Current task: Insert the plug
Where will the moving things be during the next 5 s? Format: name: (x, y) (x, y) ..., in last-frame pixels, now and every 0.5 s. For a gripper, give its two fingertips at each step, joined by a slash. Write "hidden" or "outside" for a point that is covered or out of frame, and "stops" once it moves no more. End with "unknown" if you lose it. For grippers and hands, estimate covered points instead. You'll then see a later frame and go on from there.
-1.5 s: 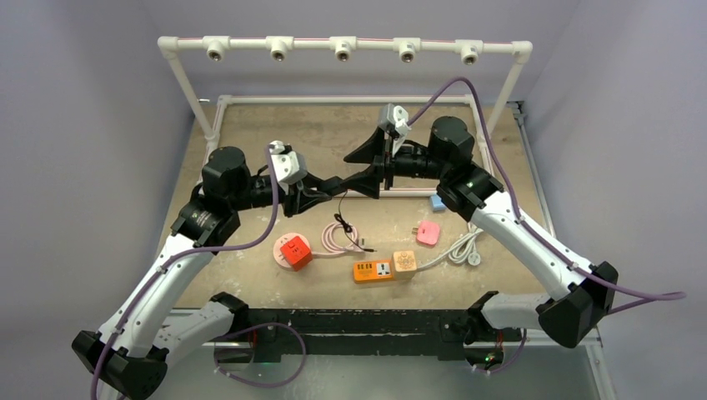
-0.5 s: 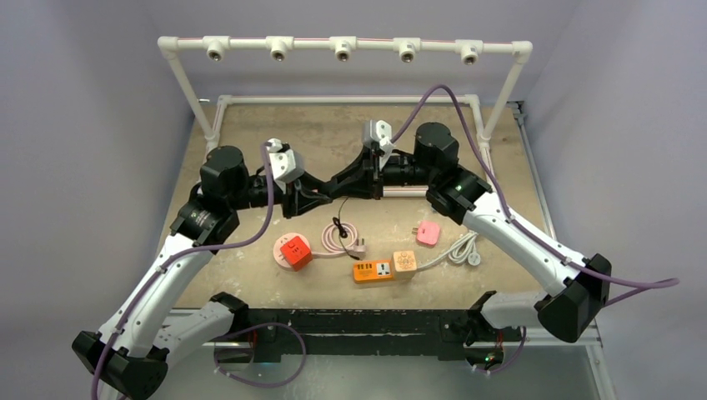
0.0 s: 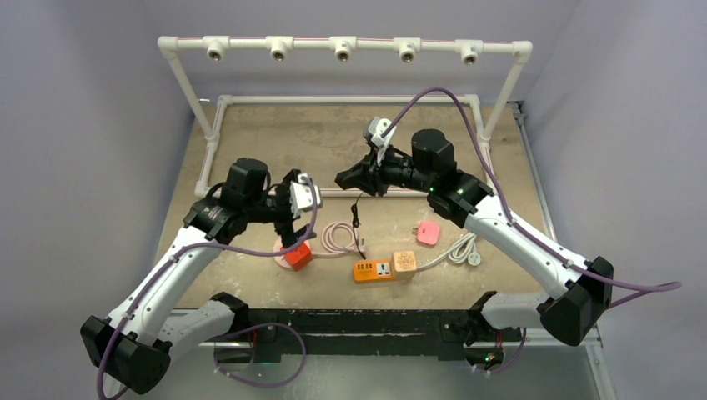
black power adapter: (345, 179) (354, 174) (364, 169) (367, 167) (367, 166) (366, 165) (365, 165) (360, 171) (350, 194) (329, 219) (321, 236)
pink round power strip with cord: (291, 251) (291, 252) (292, 253) (292, 252) (292, 251) hidden hidden hidden (305, 253) (307, 248) (307, 246)
robot's left gripper: (309, 201)/(317, 235) (305, 222)/(310, 252) (295, 230)/(305, 257) (296, 233)/(304, 258) (297, 235)/(304, 262) (297, 238)/(301, 262) (288, 229)/(285, 248) (272, 217)/(261, 233) (300, 246)/(280, 261) (306, 232)/(282, 255) (296, 243)/(281, 258)
robot's right gripper: (346, 177)/(349, 172) (361, 173)/(365, 167) (365, 166)/(370, 162) (368, 165)/(372, 160) (368, 163)/(373, 158) (367, 162)/(372, 158) (366, 161)/(371, 156) (363, 161)/(367, 156) (352, 184)/(356, 181) (323, 216)/(327, 212) (317, 231)/(321, 228)

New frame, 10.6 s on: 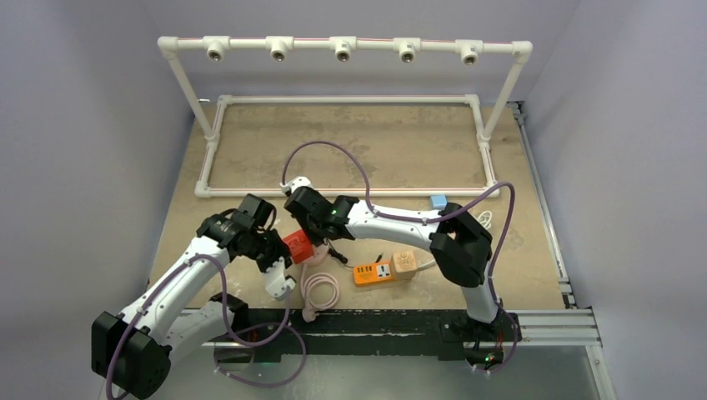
robot's left gripper: (288, 252)/(288, 252) (285, 253)/(285, 253) (288, 250)/(288, 250) (289, 248)/(289, 248) (296, 243)/(290, 249) (302, 242)/(294, 250) stops
robot's right gripper: (311, 234)/(316, 231) (308, 241)/(334, 222) (302, 231)/(323, 217) (320, 226)/(330, 220) (323, 236)/(329, 233) (324, 233)/(327, 231) (326, 231)/(327, 231) stops

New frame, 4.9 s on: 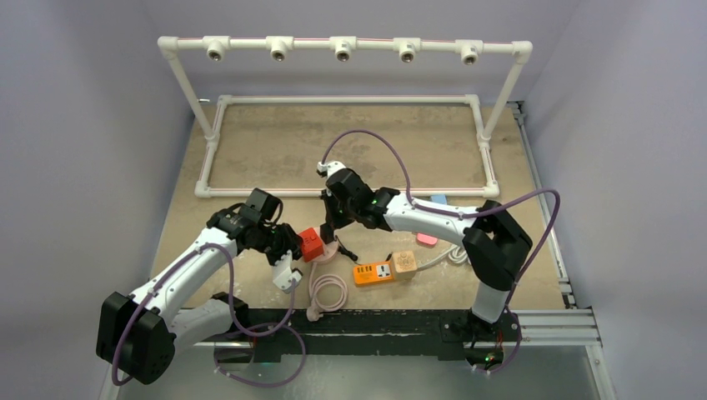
robot's right gripper: (329, 225)/(329, 225) (324, 229)/(324, 229) (328, 231)/(328, 231) (330, 231)/(330, 231) (327, 228)/(339, 223) (336, 232)/(349, 227) (334, 236)/(343, 232) (335, 232)/(336, 232) (333, 226)/(333, 226) (333, 224)/(334, 224) (333, 209)/(344, 205)

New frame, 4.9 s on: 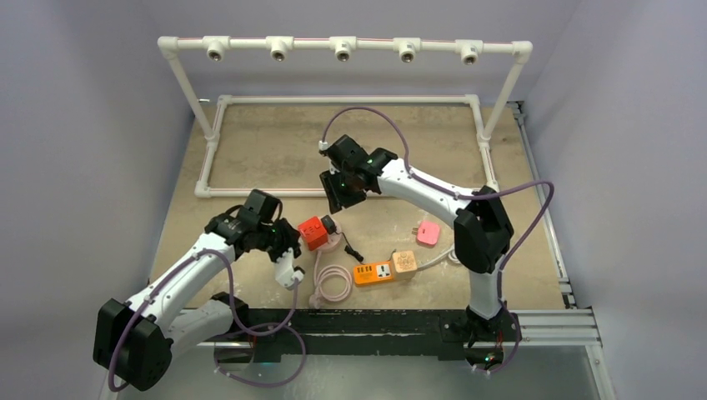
blue plug adapter: hidden hidden hidden hidden hidden (439, 203) (410, 195) (367, 195) (335, 201) (334, 204) (330, 193)
robot's left gripper: (300, 237)/(300, 237) (313, 213)/(303, 231) (323, 213)/(306, 241) (325, 223)/(308, 246) (320, 218)/(307, 248) (317, 203)/(311, 238) (321, 193)/(317, 229) (331, 174)/(323, 211) (336, 185)/(327, 214) (331, 203)/(329, 208) (327, 187)/(326, 194)
robot's right gripper: (332, 210)/(344, 206) (363, 236)/(376, 233) (405, 214)/(428, 218) (419, 210)/(445, 218) (424, 200)/(449, 209) (431, 199)/(449, 204) (413, 191)/(430, 195) (355, 193)/(361, 189) (330, 206)/(330, 199) (325, 206)/(325, 198) (328, 184)/(344, 173)

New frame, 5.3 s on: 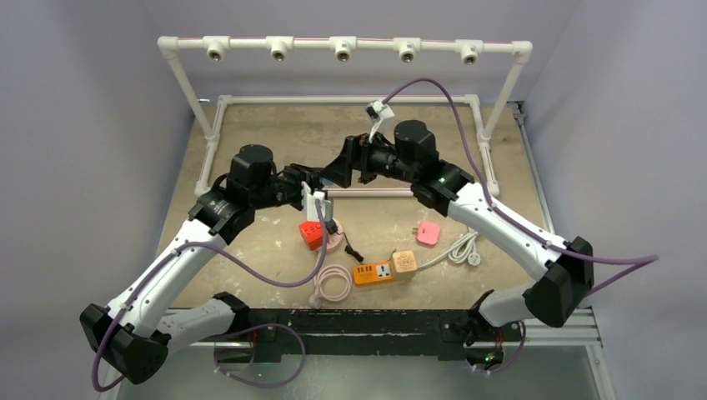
blue plug adapter: (327, 180) hidden (328, 188) (352, 196) (386, 207) (388, 209) (378, 207) (373, 207) (374, 205) (374, 199) (373, 187)
robot's left gripper: (325, 175)/(325, 183) (324, 173)/(325, 181) (325, 163)/(326, 201) (333, 181)/(329, 219) (381, 214)/(360, 244) (379, 183)/(373, 220) (375, 205)/(373, 213) (373, 211)/(371, 220) (376, 208)/(374, 214) (375, 209)/(373, 215) (366, 174)/(367, 214)
robot's right gripper: (322, 172)/(342, 164) (317, 177)/(328, 174) (325, 184)/(333, 180) (356, 190)/(365, 186) (398, 206)/(410, 205) (379, 211)/(388, 209) (372, 208)/(379, 206) (375, 204)/(388, 194) (376, 211)/(385, 196) (377, 202)/(379, 199) (380, 187)/(383, 185)

